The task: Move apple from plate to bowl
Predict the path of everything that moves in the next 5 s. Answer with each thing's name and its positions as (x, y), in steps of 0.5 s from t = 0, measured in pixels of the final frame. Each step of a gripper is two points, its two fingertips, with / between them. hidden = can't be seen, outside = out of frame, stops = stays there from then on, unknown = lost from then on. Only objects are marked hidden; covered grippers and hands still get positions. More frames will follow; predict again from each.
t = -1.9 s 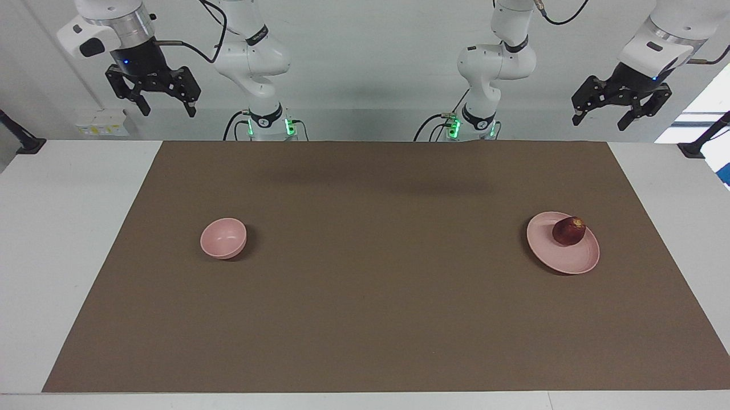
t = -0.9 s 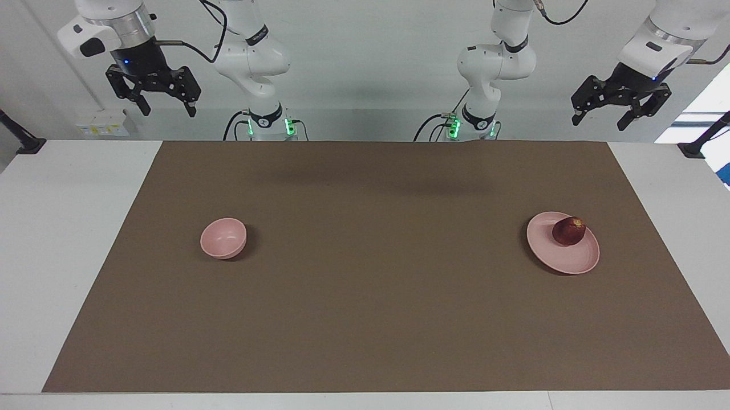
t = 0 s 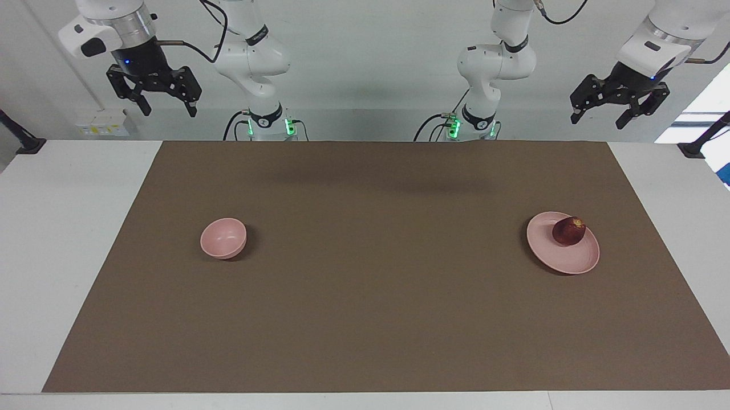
dark red apple: (569, 231) (569, 231) (569, 231) (569, 231) (569, 231) (569, 231) (569, 232) (562, 227) (531, 211) (475, 201) (430, 195)
robot's left gripper: (576, 121)/(618, 125) (571, 124)/(613, 129) (570, 169)/(607, 172) (565, 191)/(598, 196) (565, 217)/(596, 223) (560, 226)/(589, 231) (559, 232)/(585, 236) (555, 229)/(577, 234) (525, 207)/(546, 213) (469, 197)/(485, 206) (423, 191)/(436, 201)
robot's right gripper: (150, 112)/(192, 114) (150, 112)/(193, 114) (150, 112)/(193, 114) (150, 112)/(193, 114) (150, 112)/(193, 114) (150, 112)/(193, 114) (150, 112)/(193, 114) (151, 112)/(193, 114) (153, 112)/(195, 113) (204, 129)/(239, 133) (259, 140)/(282, 149)

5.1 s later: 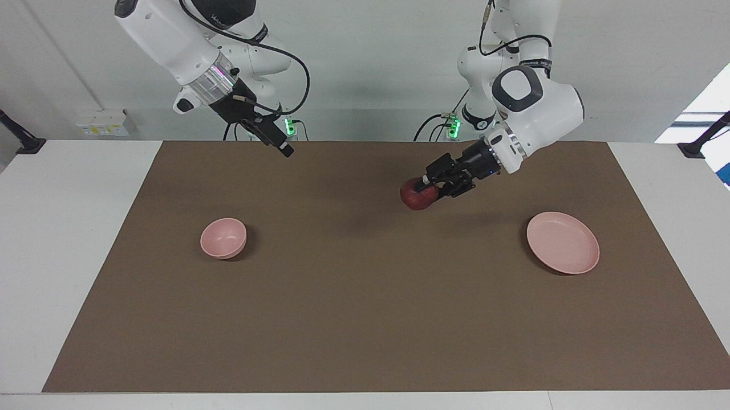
dark red apple: (419, 194) (384, 187) (371, 180) (369, 178) (368, 178) (368, 178) (361, 178) (325, 184) (259, 199) (216, 228) (218, 235)
robot's left gripper: (416, 190)/(428, 199) (383, 181)/(394, 192) (369, 173)/(381, 186) (364, 170)/(376, 183) (363, 170)/(376, 183) (364, 170)/(376, 183) (371, 167)/(385, 184) (389, 176)/(403, 191) (421, 182)/(448, 191) (487, 184)/(522, 187) (543, 157)/(585, 159)
robot's right gripper: (272, 143)/(291, 154) (316, 155)/(324, 173) (350, 166)/(360, 185) (354, 167)/(365, 186) (357, 171)/(367, 187) (359, 172)/(367, 187) (356, 173)/(365, 188) (316, 180)/(332, 191) (242, 200)/(266, 204) (200, 231)/(227, 231) (204, 237)/(230, 237)

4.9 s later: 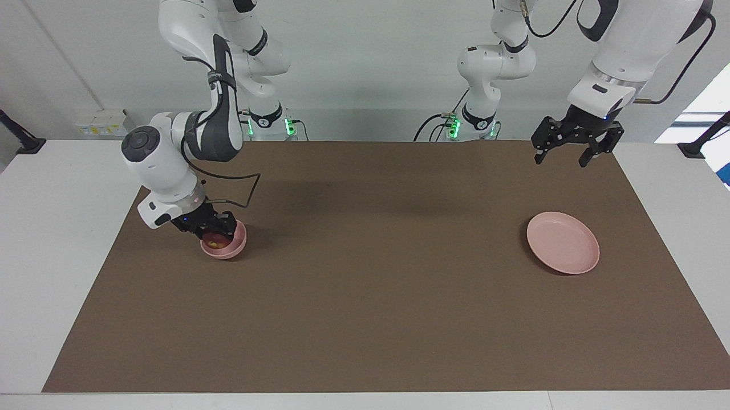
robot's left gripper: (539, 162)/(580, 165) (564, 133)/(608, 138) (565, 133)/(609, 137) (569, 130)/(613, 134) stops
robot's right gripper: (204, 237)/(230, 237) (206, 238)/(231, 239) (209, 242)/(234, 243) (213, 243)/(237, 244) (208, 243)/(239, 244) (194, 226)/(228, 226) (177, 171)/(215, 173) (160, 129)/(201, 132) (157, 113)/(199, 115) stops

